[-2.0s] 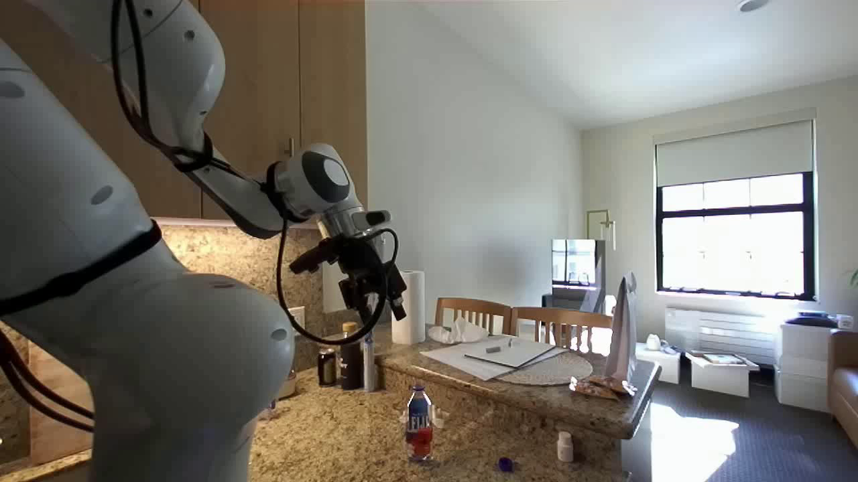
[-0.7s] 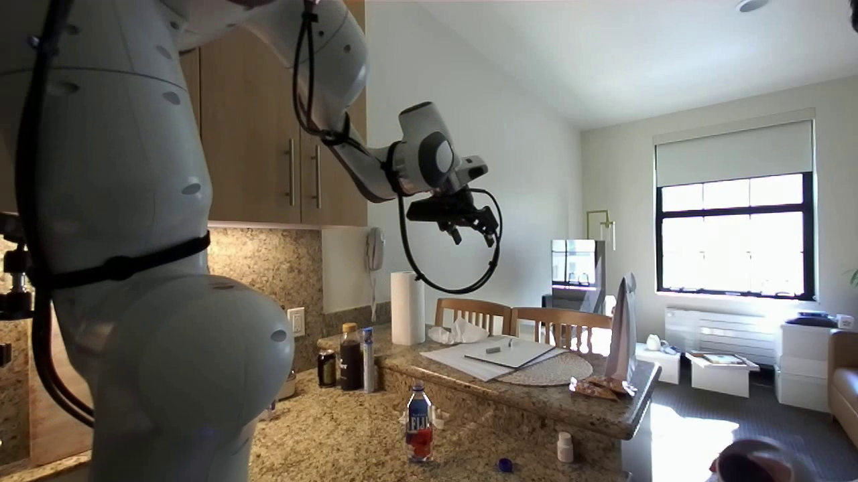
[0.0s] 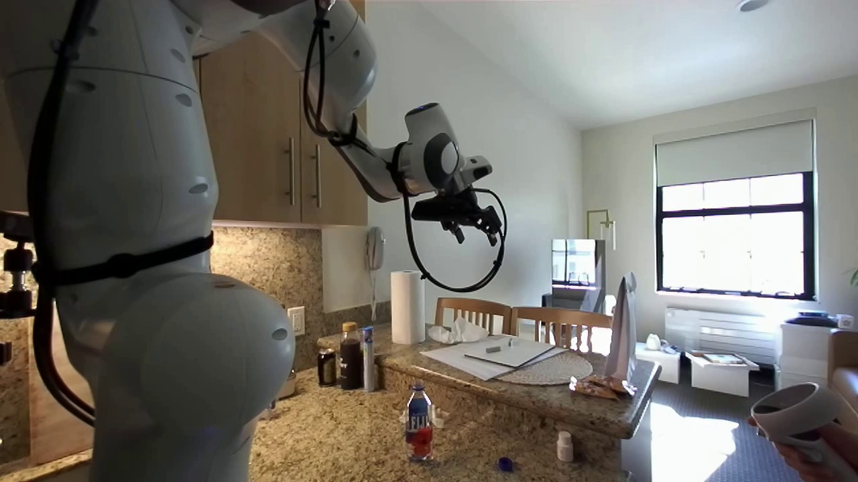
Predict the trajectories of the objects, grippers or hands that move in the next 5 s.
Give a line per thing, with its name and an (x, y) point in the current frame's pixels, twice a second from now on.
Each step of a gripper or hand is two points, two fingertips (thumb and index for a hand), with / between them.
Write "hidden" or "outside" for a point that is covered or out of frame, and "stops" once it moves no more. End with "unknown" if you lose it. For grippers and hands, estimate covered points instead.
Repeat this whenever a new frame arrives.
white VR controller: (804, 423) (831, 422) hidden hidden hidden hidden hidden hidden (798, 461) hidden hidden
human hand: (791, 418)/(751, 420) (831, 416)/(812, 436) outside outside outside outside outside outside outside outside outside
gripper: (492, 244)/(462, 242) (492, 244)/(462, 242) (492, 244)/(462, 242) (492, 244)/(462, 242) (492, 244)/(462, 242) (474, 247)/(446, 245) (532, 207)/(500, 209) (556, 195)/(523, 200) (527, 273)/(493, 276) (445, 316)/(409, 319) (428, 298)/(391, 303)

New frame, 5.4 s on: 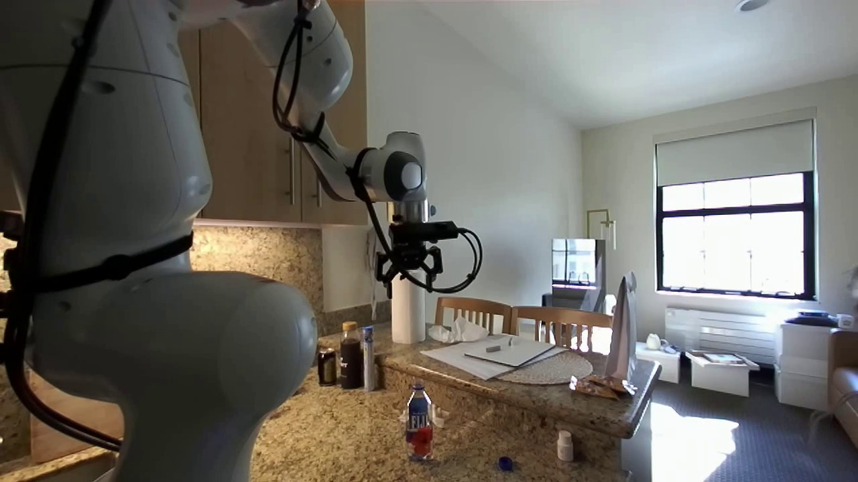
white VR controller: hidden hidden (726, 352) (756, 379) (788, 430) (788, 357) (799, 373) (814, 415) (795, 387) (774, 390) (754, 434)
human hand: outside outside (717, 352)/(699, 368) (738, 371)/(726, 406) (765, 412)/(745, 458) (772, 352)/(743, 367) (785, 361)/(763, 392) (801, 390)/(789, 451) (781, 367)/(762, 415) (759, 373)/(735, 409) (737, 413)/(713, 445)
gripper: (427, 293)/(391, 298) (420, 305)/(385, 312) (394, 327)/(366, 334) (416, 327)/(392, 334) (427, 340)/(408, 352) (429, 354)/(414, 366) (428, 340)/(417, 353) (388, 335)/(386, 347) (402, 348)/(408, 358) (416, 354)/(422, 365) (410, 385)/(415, 398)

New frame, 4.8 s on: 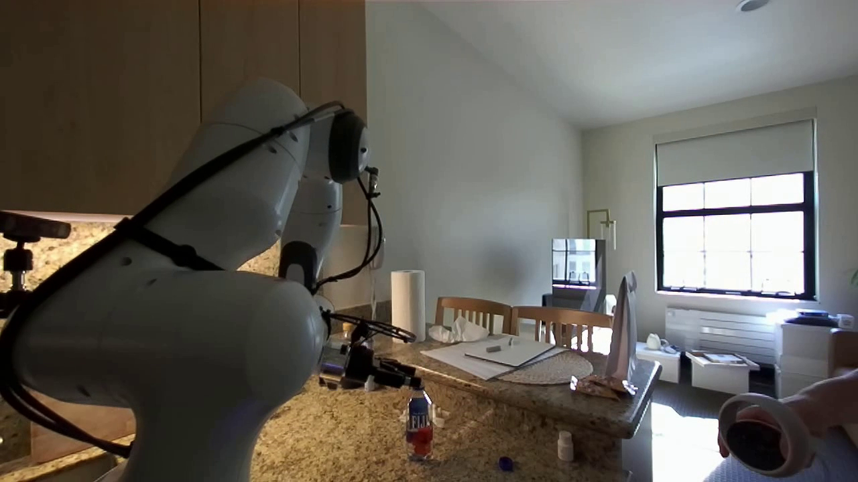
clear Fiji water bottle: (420, 424) (420, 424) (420, 424) (420, 424) (423, 423) (429, 421) (439, 419) (448, 417) (442, 413) (416, 402) (404, 395)
white VR controller: (763, 435) (742, 435) (750, 470) (754, 457) (782, 469) (770, 464) (765, 469) (747, 459) (739, 409) (743, 381) (749, 401)
human hand: (747, 415)/(723, 450) (725, 413)/(701, 441) (740, 458)/(718, 477) (739, 435)/(719, 460) (767, 455)/(748, 479) (752, 445)/(730, 475) (750, 451)/(725, 478) (732, 440)/(712, 467) (722, 389)/(709, 420) (726, 364)/(718, 401) (730, 380)/(720, 415)
gripper: (414, 371)/(419, 382) (407, 392)/(411, 408) (409, 399)/(413, 419) (411, 397)/(416, 416) (424, 379)/(431, 394) (444, 383)/(451, 396) (448, 394)/(456, 412) (463, 398)/(469, 412) (464, 398)/(469, 411) (432, 378)/(436, 386) (413, 375)/(418, 382)

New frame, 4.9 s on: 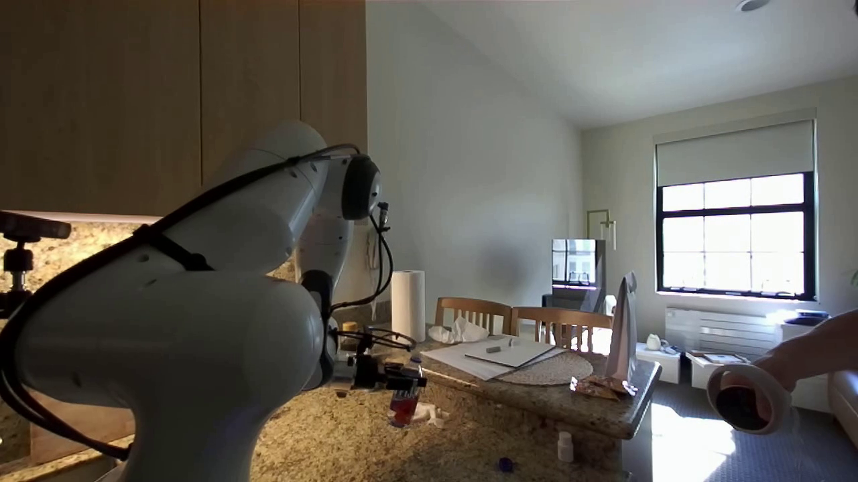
clear Fiji water bottle: (406, 392) (398, 404) (390, 415) (385, 423) (386, 424) (387, 425) (395, 430) (399, 431) (398, 430) (393, 403) (399, 390)
white VR controller: (749, 400) (746, 403) (743, 405) (746, 408) (759, 411) (793, 455) (779, 467) (773, 447) (764, 394) (784, 359) (779, 428)
human hand: (731, 379)/(720, 414) (729, 381)/(719, 420) (727, 384)/(719, 427) (729, 387)/(718, 431) (739, 390)/(717, 430) (770, 430)/(753, 472) (759, 449)/(740, 479) (754, 426)/(736, 461) (744, 375)/(732, 410) (764, 342)/(753, 382) (759, 404)/(747, 443)
gripper: (420, 374)/(425, 381) (397, 380)/(401, 388) (393, 379)/(398, 387) (394, 372)/(400, 383) (400, 375)/(406, 388) (393, 391)/(399, 404) (403, 399)/(409, 414) (411, 407)/(416, 422) (409, 407)/(413, 419) (404, 385)/(408, 395) (409, 372)/(414, 380)

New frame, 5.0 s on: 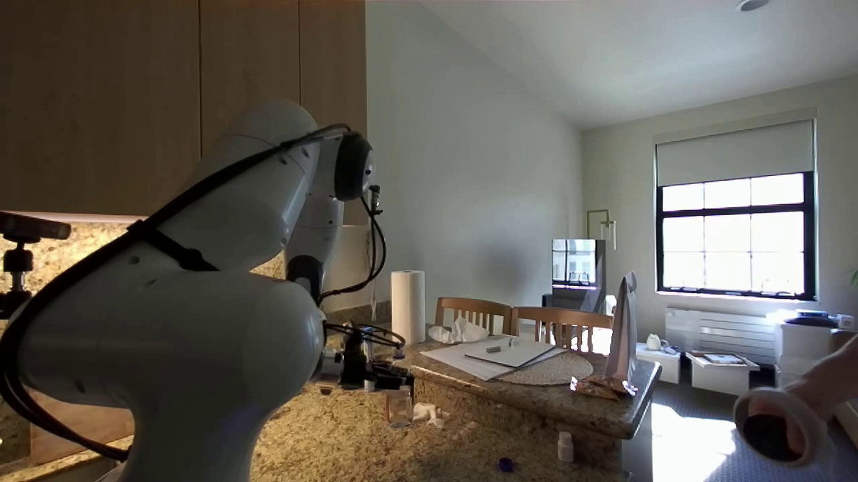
clear Fiji water bottle: (399, 390) (410, 401) (421, 413) (430, 425) stops
white VR controller: (779, 428) (786, 439) (793, 450) (799, 461) hidden hidden hidden hidden hidden hidden (774, 475)
human hand: (759, 404)/(747, 443) (767, 418)/(747, 447) (774, 431)/(747, 451) (782, 443)/(747, 455) outside outside outside outside outside outside (775, 469)/(748, 476)
gripper: (409, 372)/(414, 380) (428, 394)/(434, 402) (434, 401)/(442, 412) (429, 389)/(440, 405) (400, 374)/(415, 387) (393, 371)/(408, 383) (382, 367)/(399, 379) (382, 347)/(400, 362) (378, 332)/(395, 347) (419, 404)/(424, 435) (449, 411)/(446, 442)

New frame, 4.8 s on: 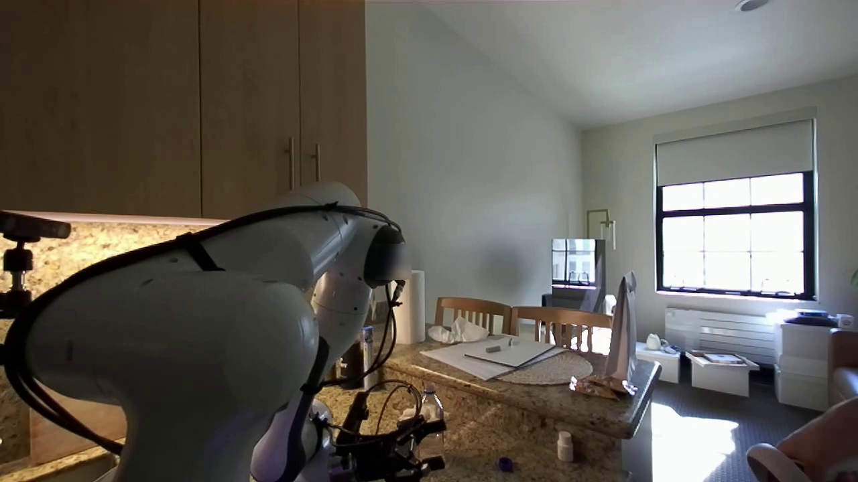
white VR controller: (779, 474) (767, 476) (760, 445) (754, 405) hidden (839, 323) (839, 284) (845, 263) (850, 186) (852, 128) (820, 95)
human hand: (778, 469)/(753, 475) (771, 469)/(740, 476) (755, 430)/(725, 451) (737, 383)/(710, 418) outside (834, 323)/(804, 337) (834, 286)/(802, 299) (841, 264)/(813, 275) (849, 191)/(826, 203) (852, 134)/(832, 147) (812, 104)/(771, 116)
gripper: (444, 424)/(443, 459) (443, 396)/(441, 421) (450, 374)/(457, 392) (503, 362)/(523, 377) (538, 368)/(562, 389) (509, 370)/(531, 391) (487, 372)/(512, 391) (456, 364)/(480, 381) (457, 364)/(481, 381) (455, 349)/(480, 364) (456, 348)/(481, 363)

